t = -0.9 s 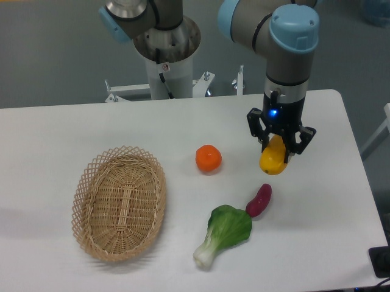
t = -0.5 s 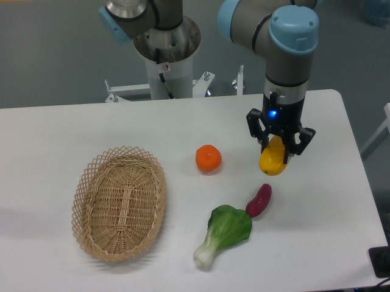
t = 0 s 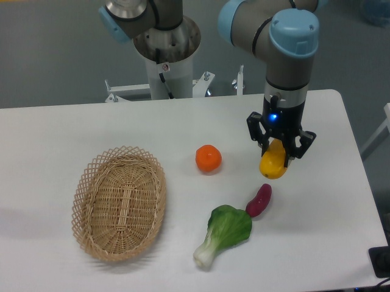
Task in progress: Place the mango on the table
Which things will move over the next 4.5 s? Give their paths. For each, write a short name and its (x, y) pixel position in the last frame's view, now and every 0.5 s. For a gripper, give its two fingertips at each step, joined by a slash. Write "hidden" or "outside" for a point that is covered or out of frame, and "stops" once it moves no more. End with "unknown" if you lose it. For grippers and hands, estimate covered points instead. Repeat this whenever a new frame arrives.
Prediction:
yellow mango: (274, 159) (270, 172) (261, 194) (266, 175) (270, 162) (269, 154) stops
gripper: (284, 162)/(267, 155) (279, 173)/(262, 166) (272, 199)/(255, 193) (272, 180)/(260, 170) (274, 164)/(266, 153) (268, 161)/(260, 150) (271, 163)/(255, 141) (289, 168)/(266, 148) (310, 167)/(277, 151) (322, 155)/(287, 137)

